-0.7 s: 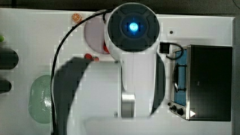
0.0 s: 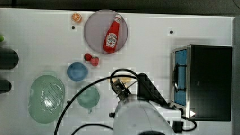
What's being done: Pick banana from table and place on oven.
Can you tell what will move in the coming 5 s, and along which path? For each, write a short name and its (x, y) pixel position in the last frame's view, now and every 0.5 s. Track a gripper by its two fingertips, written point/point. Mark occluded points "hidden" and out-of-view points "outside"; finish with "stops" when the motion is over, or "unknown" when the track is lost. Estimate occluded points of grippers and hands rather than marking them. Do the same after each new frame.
peeled toy banana: (121, 81) (121, 81) (121, 81) (121, 81) hidden hidden hidden hidden (183, 69) hidden hidden
gripper: (138, 109)/(122, 87) (133, 92)/(121, 75) (130, 92)/(120, 78) (125, 87)/(115, 74) (123, 89)/(115, 79) (122, 83)/(118, 78) (122, 77)/(118, 71) (138, 72)/(132, 63) (196, 76)/(190, 66) (219, 93)/(212, 85) (216, 91)/(201, 77)

